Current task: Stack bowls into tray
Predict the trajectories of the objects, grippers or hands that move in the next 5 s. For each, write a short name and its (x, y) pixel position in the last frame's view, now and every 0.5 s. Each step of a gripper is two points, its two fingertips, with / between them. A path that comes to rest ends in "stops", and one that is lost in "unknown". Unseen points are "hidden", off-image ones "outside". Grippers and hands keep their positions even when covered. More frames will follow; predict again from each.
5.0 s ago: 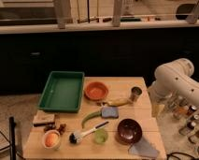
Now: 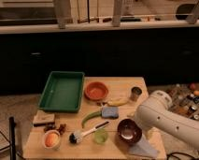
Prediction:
dark brown bowl: (129, 131) (129, 129) (128, 127) (127, 125) (127, 123) (126, 121) (125, 119) (125, 117) (124, 115) (123, 113) (123, 111)
robot's right gripper: (148, 138)/(129, 118) (148, 144)/(129, 124) (147, 149)/(129, 129) (148, 151)/(130, 131) (149, 153)/(131, 133) (149, 154)/(131, 134) (145, 150)/(135, 138) (142, 143)/(140, 141) (144, 137)/(142, 135) (143, 129)/(141, 127) (134, 122)/(132, 120)

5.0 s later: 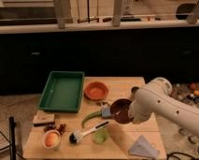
dark brown bowl: (123, 111) (121, 109) (119, 108) (117, 106) (115, 104) (114, 102) (112, 101) (110, 99) (108, 97) (107, 95) (105, 94)
robot's right gripper: (134, 122)/(132, 120) (126, 118)/(124, 116) (119, 113)/(118, 112) (115, 110)/(114, 108) (112, 107)/(111, 106) (112, 106)/(110, 105) (113, 104)/(111, 103) (114, 103)/(113, 102) (116, 102)/(115, 101) (117, 102)/(115, 102) (114, 100)/(113, 100)

